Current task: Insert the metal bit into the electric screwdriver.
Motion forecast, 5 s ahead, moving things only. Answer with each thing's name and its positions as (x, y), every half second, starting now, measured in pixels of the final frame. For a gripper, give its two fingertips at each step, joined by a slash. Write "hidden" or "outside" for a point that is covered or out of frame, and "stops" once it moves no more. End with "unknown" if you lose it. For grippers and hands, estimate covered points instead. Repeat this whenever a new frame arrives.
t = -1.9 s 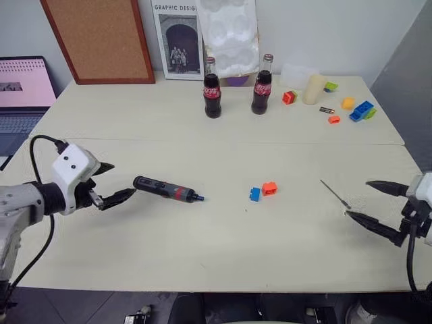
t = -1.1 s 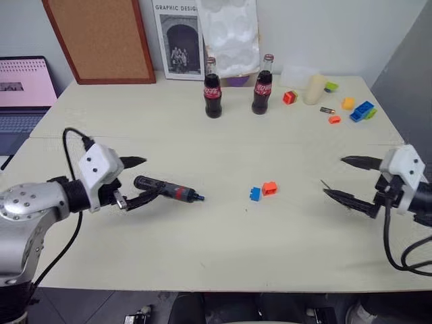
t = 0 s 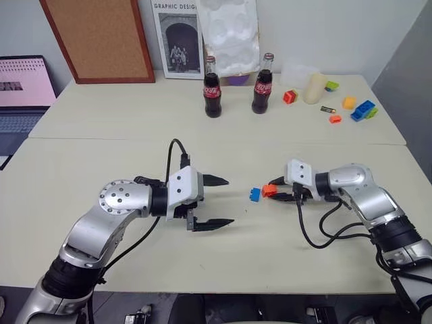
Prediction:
orange building block: (269, 190) (336, 170) (371, 172) hidden (387, 177) (387, 177) (392, 180) (384, 176) (384, 175) (381, 174) (387, 177)
blue building block: (254, 194) (254, 194) hidden (250, 194) (253, 194) (254, 194) (276, 193) (357, 196) (391, 197) hidden (393, 205)
left gripper: (229, 183)/(235, 220) (270, 171)/(278, 208) (290, 169)/(296, 208) (262, 163)/(268, 199) (221, 173)/(226, 208) (214, 184)/(217, 219) (234, 184)/(237, 220) (290, 180)/(292, 221) (318, 180)/(316, 223) (259, 166)/(258, 203) (208, 170)/(201, 203)
right gripper: (269, 183)/(268, 196) (339, 168)/(334, 176) (372, 168)/(362, 173) (369, 155)/(341, 168) (290, 172)/(274, 195) (255, 185)/(247, 206) (275, 186)/(267, 199) (358, 193)/(349, 200) (388, 190)/(375, 197) (359, 181)/(333, 199) (310, 194)/(294, 226)

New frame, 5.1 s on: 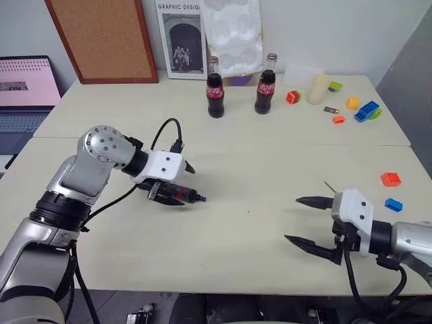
black electric screwdriver: (169, 190) (169, 190) (169, 190) (169, 190) (207, 176) (255, 157) (258, 150) (261, 142) (270, 139) (268, 154) (267, 157)
left gripper: (196, 173)/(186, 205) (194, 182)/(182, 209) (196, 187)/(188, 210) (194, 192)/(190, 207) (225, 168)/(229, 180) (266, 132)/(278, 143) (264, 125)/(278, 135) (263, 117)/(278, 126) (268, 116)/(287, 124) (270, 131)/(285, 141) (270, 134)/(284, 144)
right gripper: (296, 200)/(283, 235) (275, 211)/(263, 247) (272, 211)/(261, 247) (273, 208)/(261, 245) (287, 189)/(272, 225) (306, 167)/(288, 201) (320, 164)/(301, 194) (334, 161)/(314, 186) (352, 168)/(332, 188) (350, 183)/(334, 198) (344, 192)/(339, 198)

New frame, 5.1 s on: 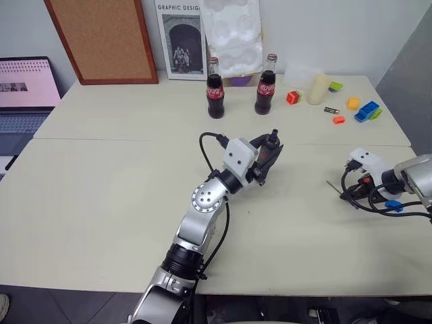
black electric screwdriver: (267, 157) (262, 153) (255, 149) (249, 150) stops
long metal bit: (342, 195) (323, 161) (301, 118) (281, 87) (267, 82) (259, 93) (255, 99) (256, 97) (257, 98) (258, 101) (260, 104)
left gripper: (270, 134)/(283, 144) (264, 130)/(278, 140) (256, 127)/(270, 136) (250, 129)/(263, 136) stops
right gripper: (343, 193)/(340, 197) (324, 161)/(321, 164) (302, 120)/(298, 123) (281, 91)/(277, 94) (266, 88)/(263, 90) (258, 96)/(255, 99) (254, 102)/(251, 105) (255, 101)/(252, 103) (257, 101)/(254, 103) (259, 103)/(255, 106) (260, 107)/(256, 110)

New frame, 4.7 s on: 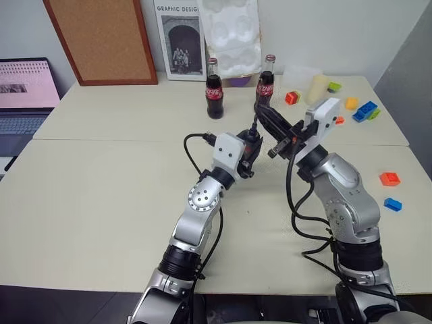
right gripper: (259, 105)/(256, 107) (260, 109)/(257, 111) (260, 109)/(257, 112) (260, 109)/(257, 114) (259, 109)/(257, 113) (260, 110)/(257, 114) (260, 110)/(257, 114) (261, 110)/(258, 115) (260, 108)/(256, 116) (261, 106)/(255, 118) (265, 100)/(258, 119)

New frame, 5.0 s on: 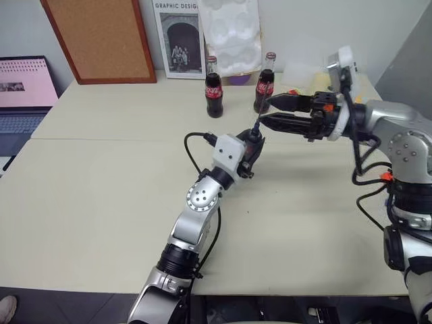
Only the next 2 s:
black electric screwdriver: (249, 150) (233, 151) (221, 156) (226, 159) (221, 161)
long metal bit: (263, 104) (264, 133) (267, 164) (273, 170) (267, 174)
left gripper: (250, 129)/(265, 137) (241, 140)/(248, 151) (236, 154)/(235, 168) (241, 151)/(238, 177) (234, 142)/(226, 169)
right gripper: (265, 100)/(258, 119) (293, 125)/(280, 151) (313, 154)/(297, 185) (306, 166)/(293, 198) (309, 164)/(295, 196)

